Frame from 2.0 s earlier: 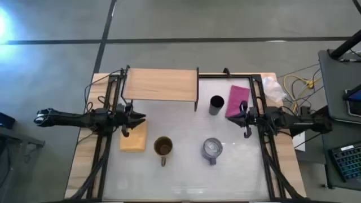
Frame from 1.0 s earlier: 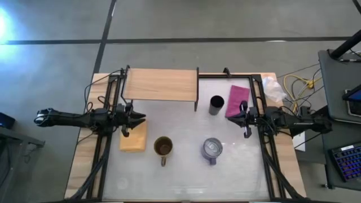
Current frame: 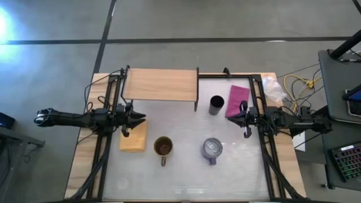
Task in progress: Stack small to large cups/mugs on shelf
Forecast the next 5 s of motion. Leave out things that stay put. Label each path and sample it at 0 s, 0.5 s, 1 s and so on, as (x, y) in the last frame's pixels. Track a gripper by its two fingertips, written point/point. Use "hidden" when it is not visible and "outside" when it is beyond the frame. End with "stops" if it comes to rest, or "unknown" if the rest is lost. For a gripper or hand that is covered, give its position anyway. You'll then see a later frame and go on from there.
robot's right gripper: (227, 119)/(227, 119) (229, 117)/(229, 117) (232, 113)/(232, 113) (242, 95)/(242, 95) (228, 87)/(230, 87) (226, 92)/(233, 91) (221, 96)/(228, 94) (218, 101)/(224, 98) (216, 102)/(221, 99) (218, 101)/(219, 100) (219, 99)/(219, 99)

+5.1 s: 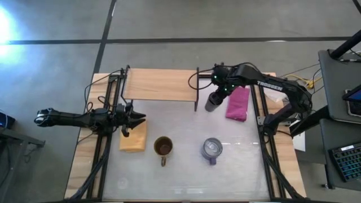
small black cup: (213, 102) (213, 77) (197, 72) (190, 73) (192, 79) (194, 80) (192, 79) stops
robot's right gripper: (218, 96)/(218, 96) (220, 70)/(220, 69) (204, 69)/(204, 69) (197, 68)/(197, 68) (199, 72)/(199, 72) (201, 74)/(201, 74) (198, 74)/(198, 74) (194, 74)/(196, 72) (195, 71)/(198, 68) (204, 62)/(207, 59) (210, 79)/(213, 76)

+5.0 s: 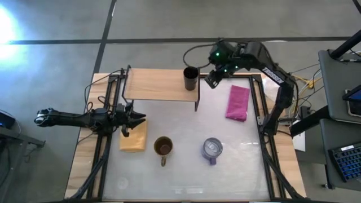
robot's left gripper: (146, 116)/(146, 120) (146, 116)/(146, 120) (145, 116)/(145, 119) (142, 108)/(141, 110) (146, 117)/(146, 119) (149, 123)/(148, 125) (155, 128)/(155, 131) (161, 139)/(161, 143) (162, 139)/(163, 143) (159, 135)/(161, 138) (160, 136)/(161, 140)
robot's right gripper: (210, 79)/(213, 76) (211, 102)/(213, 99) (212, 115)/(214, 112) (212, 118)/(214, 116) (212, 125)/(215, 122) (212, 133)/(217, 129) (212, 132)/(217, 127) (217, 136)/(223, 131) (219, 137)/(224, 132) (221, 135)/(226, 130) (222, 133)/(228, 129)

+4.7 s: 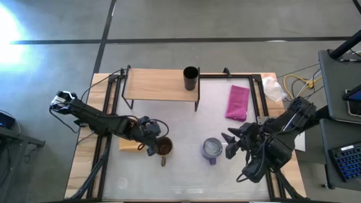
olive-brown mug: (164, 148) (162, 147) (160, 146) (159, 128) (157, 99) (157, 81) stops
robot's left gripper: (160, 135)/(161, 139) (161, 137)/(162, 141) (162, 138)/(162, 139) (157, 117)/(157, 118) (151, 80)/(152, 80) (156, 71)/(156, 71) (159, 72)/(159, 72) (157, 71)/(157, 72) (156, 72)/(157, 73) (153, 69)/(154, 70) (146, 71)/(147, 73)
robot's right gripper: (222, 133)/(228, 129) (222, 133)/(228, 130) (222, 133)/(228, 130) (222, 133)/(228, 129) (222, 132)/(227, 128) (220, 127)/(226, 125) (220, 127)/(226, 124) (220, 127)/(226, 124) (220, 127)/(226, 124) (220, 126)/(226, 123) (225, 135)/(232, 134)

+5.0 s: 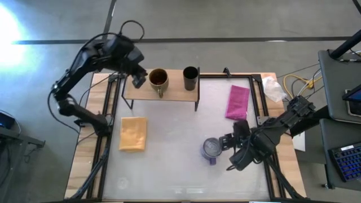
purple mug with clear lid: (212, 150) (212, 150) (212, 150) (212, 150) (207, 149) (182, 155) (162, 161) (162, 161) (162, 161) (160, 160) (157, 160)
robot's left gripper: (146, 71)/(147, 73) (147, 100)/(148, 102) (145, 118)/(146, 120) (151, 137)/(151, 139) (152, 137)/(152, 139) (152, 137)/(152, 139) (149, 143)/(149, 145) (168, 147)/(168, 149) (175, 159)/(174, 163) (179, 163)/(176, 170) (177, 161)/(175, 168)
robot's right gripper: (225, 135)/(232, 134) (219, 158)/(225, 156) (217, 166)/(223, 164) (225, 155)/(225, 155) (218, 152)/(218, 152) (191, 145)/(191, 145) (201, 133)/(201, 133) (209, 140)/(212, 139) (218, 150)/(225, 146) (223, 152)/(230, 148) (226, 155)/(233, 151)

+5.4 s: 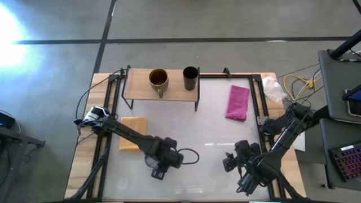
robot's left gripper: (170, 160)/(168, 167) (163, 156)/(165, 163) (136, 170)/(139, 174) (147, 168)/(147, 168) (148, 160)/(148, 160) (147, 154)/(147, 154) (145, 160)/(145, 160) (148, 178)/(148, 178) (151, 178)/(151, 178) (144, 161)/(144, 161) (142, 153)/(142, 153)
robot's right gripper: (226, 153)/(234, 150) (226, 151)/(234, 147) (222, 144)/(226, 143) (198, 150)/(198, 150) (181, 159)/(181, 159) (163, 169)/(163, 169) (165, 166)/(165, 166) (173, 158)/(173, 158) (170, 156)/(170, 155) (169, 121)/(169, 121) (169, 94)/(169, 94)

